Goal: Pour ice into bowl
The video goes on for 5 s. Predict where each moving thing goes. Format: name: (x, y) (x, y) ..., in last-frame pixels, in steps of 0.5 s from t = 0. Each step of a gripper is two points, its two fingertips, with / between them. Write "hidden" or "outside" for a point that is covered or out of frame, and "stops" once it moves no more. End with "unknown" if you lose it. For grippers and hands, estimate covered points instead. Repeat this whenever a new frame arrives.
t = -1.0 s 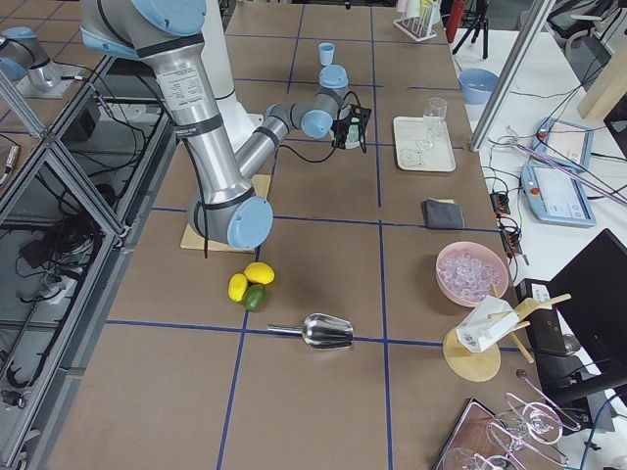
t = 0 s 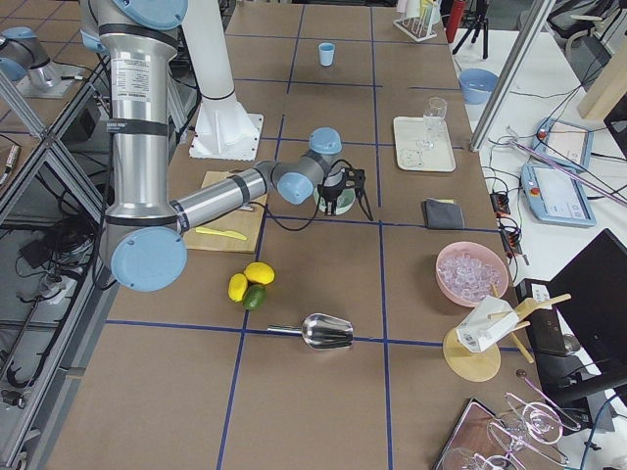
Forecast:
pale green bowl: (335, 199) (332, 213) (329, 228) (327, 235) (327, 235) hidden hidden hidden (327, 235) stops
robot's right gripper: (329, 223)/(329, 224) (318, 247)/(318, 248) (321, 250)/(321, 251) (325, 247)/(325, 255) (337, 232)/(333, 259) (346, 251)/(343, 281) (344, 288)/(349, 321) (337, 291)/(343, 325) stops

